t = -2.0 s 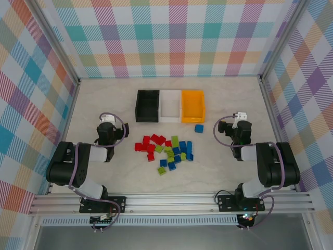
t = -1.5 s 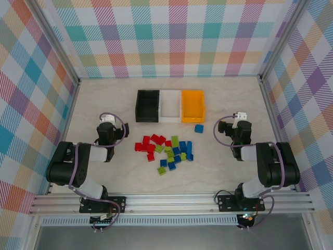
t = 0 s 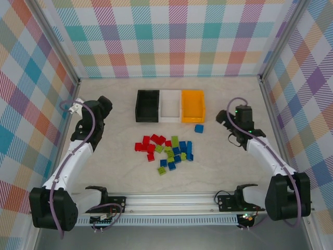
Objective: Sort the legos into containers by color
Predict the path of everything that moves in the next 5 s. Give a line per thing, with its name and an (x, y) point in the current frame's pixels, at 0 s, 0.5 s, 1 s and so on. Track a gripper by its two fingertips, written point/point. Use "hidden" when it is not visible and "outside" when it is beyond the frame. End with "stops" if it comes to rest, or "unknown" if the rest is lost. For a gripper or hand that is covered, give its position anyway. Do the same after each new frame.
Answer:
long blue brick: (189, 147) (189, 147) (189, 147) (190, 147) (191, 142) (193, 115) (194, 107) (196, 107) hidden hidden (196, 107)
robot's left gripper: (90, 116)/(102, 101) (125, 127)/(140, 118) (126, 133)/(141, 125) (126, 133)/(142, 125) (126, 133)/(142, 125) (127, 133)/(142, 125) (126, 140)/(140, 132) (129, 148)/(143, 142) (139, 138)/(150, 137) (139, 141)/(147, 141) (140, 124)/(146, 123)
robot's right gripper: (221, 116)/(235, 125) (188, 146)/(199, 147) (186, 141)/(194, 142) (188, 143)/(193, 143) (189, 140)/(193, 140) (193, 104)/(197, 104) (187, 97)/(194, 98) (189, 101)/(199, 102) (191, 111)/(200, 113) (192, 110)/(200, 111) (193, 113)/(202, 115)

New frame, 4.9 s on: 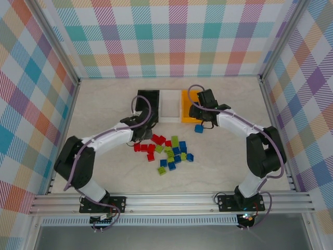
small blue brick: (190, 157) (190, 157) (190, 157) (190, 157) (190, 157) (190, 157) hidden hidden (190, 105) stops
robot's left gripper: (139, 134)/(145, 133) (141, 106)/(147, 105) (137, 106)/(149, 102) (136, 126)/(154, 120) (135, 137)/(153, 132) (135, 138)/(153, 133) (134, 137)/(152, 133) (136, 139)/(154, 135) (140, 148)/(157, 146) (149, 163)/(164, 167) (143, 151)/(158, 153)
robot's right gripper: (192, 112)/(201, 114) (194, 116)/(203, 118) (194, 125)/(204, 127) (187, 152)/(197, 153) (187, 158)/(195, 158) (187, 158)/(195, 158) (189, 140)/(194, 140) (189, 101)/(194, 102) (186, 101)/(195, 102) (194, 117)/(203, 118) (195, 122)/(204, 124)

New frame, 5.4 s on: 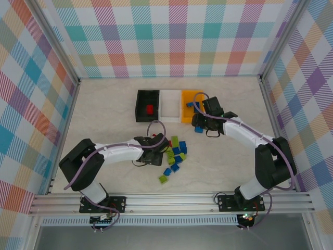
small blue brick: (167, 172) (172, 177) stops
robot's left gripper: (144, 158)/(157, 160) (148, 157)/(156, 158) (145, 136)/(153, 136) (145, 105)/(150, 103) (146, 132)/(160, 132) (149, 173)/(164, 179) (153, 175)/(166, 183) (158, 176)/(165, 182) (156, 172)/(162, 176) (149, 172)/(160, 178) (153, 170)/(159, 174)

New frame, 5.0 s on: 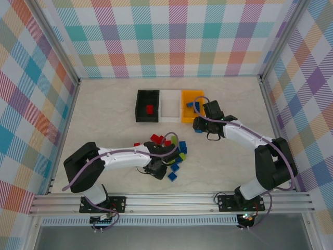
light blue square brick: (199, 129) (199, 129) (199, 129) hidden (199, 129) (200, 129) hidden (190, 108) stops
robot's left gripper: (153, 171)/(159, 174) (167, 111)/(173, 111) (166, 102)/(175, 103) (162, 112)/(182, 112) (140, 141)/(159, 140) (138, 141)/(157, 139) (133, 143)/(153, 141) (131, 146)/(151, 144) (129, 147)/(149, 145) (125, 146)/(145, 144) (123, 145)/(142, 142)
robot's right gripper: (196, 124)/(206, 126) (198, 122)/(207, 124) (199, 124)/(210, 126) (196, 130)/(206, 132) (194, 126)/(203, 127) (196, 125)/(203, 126) (190, 97)/(197, 99) (187, 100)/(198, 102) (178, 137)/(190, 135) (171, 175)/(182, 169) (166, 180)/(175, 173)

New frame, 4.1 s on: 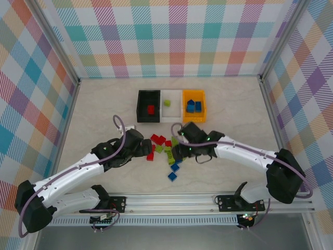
small blue brick: (172, 177) hidden hidden hidden hidden hidden hidden (187, 105) stops
small blue brick: (175, 168) hidden hidden hidden (168, 168) (168, 168) (168, 168) (168, 168) hidden hidden hidden
robot's left gripper: (127, 146)/(147, 144) (125, 146)/(144, 144) (122, 146)/(142, 143) (121, 146)/(141, 143) (122, 146)/(142, 143) (127, 147)/(146, 144) (135, 151)/(154, 149) (154, 158)/(171, 162) (159, 166)/(170, 171) (162, 166)/(166, 168) (181, 119)/(185, 120)
robot's right gripper: (175, 154)/(188, 150) (168, 176)/(179, 170) (166, 180)/(175, 173) (169, 177)/(174, 173) (183, 126)/(189, 125) (185, 102)/(193, 103) (187, 103)/(198, 104) (195, 133)/(206, 134) (198, 132)/(209, 133) (200, 131)/(211, 132) (206, 130)/(218, 132)

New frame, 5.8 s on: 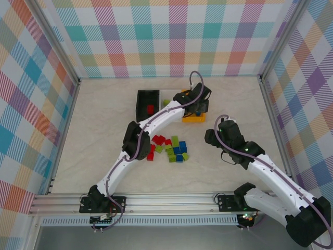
small green brick: (185, 156) (185, 156) (185, 156) hidden hidden hidden hidden (171, 106) (171, 108) (171, 112) (172, 115)
robot's left gripper: (192, 105)/(204, 106) (174, 108)/(194, 108) (136, 143)/(155, 143) (133, 145)/(153, 144) (132, 146)/(151, 144) (131, 145)/(150, 144) (131, 145)/(151, 144) (132, 148)/(151, 147) (138, 152)/(156, 152) (161, 157)/(173, 161) (163, 162)/(173, 167)
robot's right gripper: (209, 133)/(222, 136) (196, 141)/(208, 141) (181, 153)/(191, 151) (181, 155)/(189, 153) (183, 155)/(188, 154) (185, 156)/(190, 155) (176, 121)/(180, 121) (169, 100)/(174, 99) (170, 103)/(179, 103) (188, 127)/(197, 127) (191, 126)/(200, 126)

